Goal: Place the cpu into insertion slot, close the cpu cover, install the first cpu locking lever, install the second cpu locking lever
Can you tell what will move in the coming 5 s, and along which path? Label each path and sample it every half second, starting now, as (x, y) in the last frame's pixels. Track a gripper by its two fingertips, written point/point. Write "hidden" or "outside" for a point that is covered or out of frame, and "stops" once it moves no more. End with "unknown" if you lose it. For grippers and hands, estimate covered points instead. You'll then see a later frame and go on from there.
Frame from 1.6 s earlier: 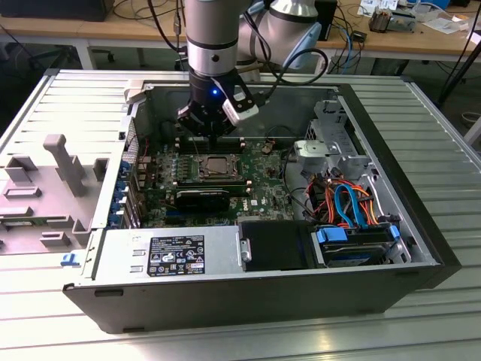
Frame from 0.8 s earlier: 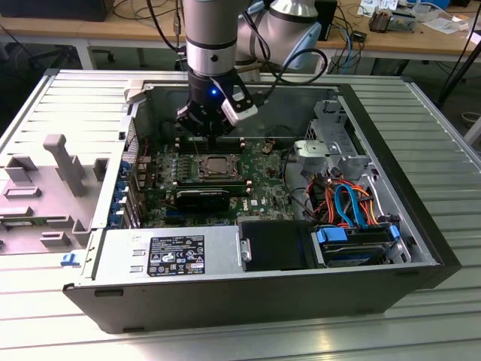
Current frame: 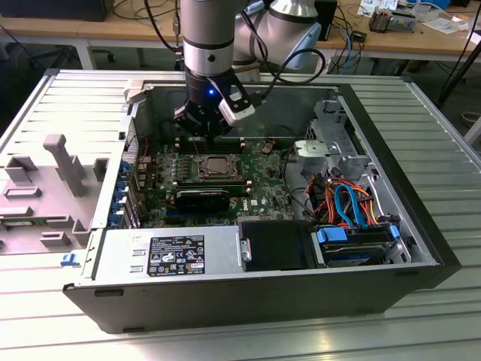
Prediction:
gripper: (210, 149)/(210, 149) (210, 149)/(210, 149) (209, 149)/(209, 149) (208, 149)/(208, 149) (206, 149)/(206, 149) (205, 149)/(205, 149) (204, 149)/(203, 149) stops

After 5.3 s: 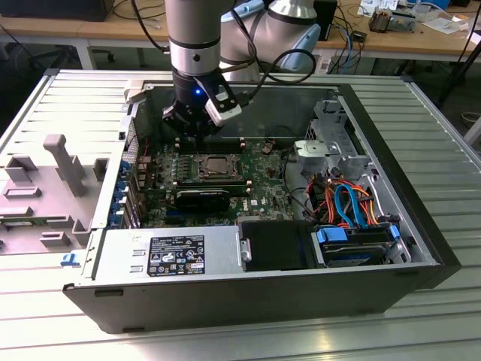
gripper: (200, 149)/(200, 149) (198, 149)/(198, 149) (195, 149)/(195, 149) (193, 146)/(193, 146) (190, 145)/(190, 145) (187, 139)/(186, 139) (188, 139)/(187, 139) (189, 139)/(188, 139) (189, 139)/(189, 139) stops

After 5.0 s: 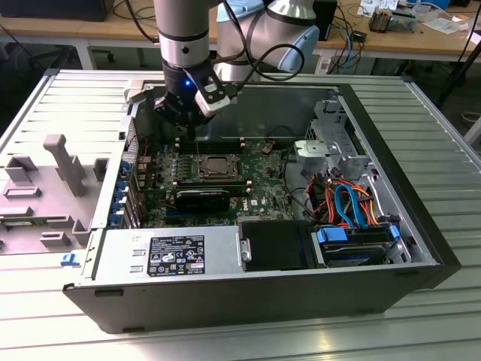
metal cpu locking lever: (198, 147) (198, 147) (198, 147) (199, 147) (199, 147) (199, 147) (199, 147) (203, 147) (206, 147) (210, 148) (212, 148)

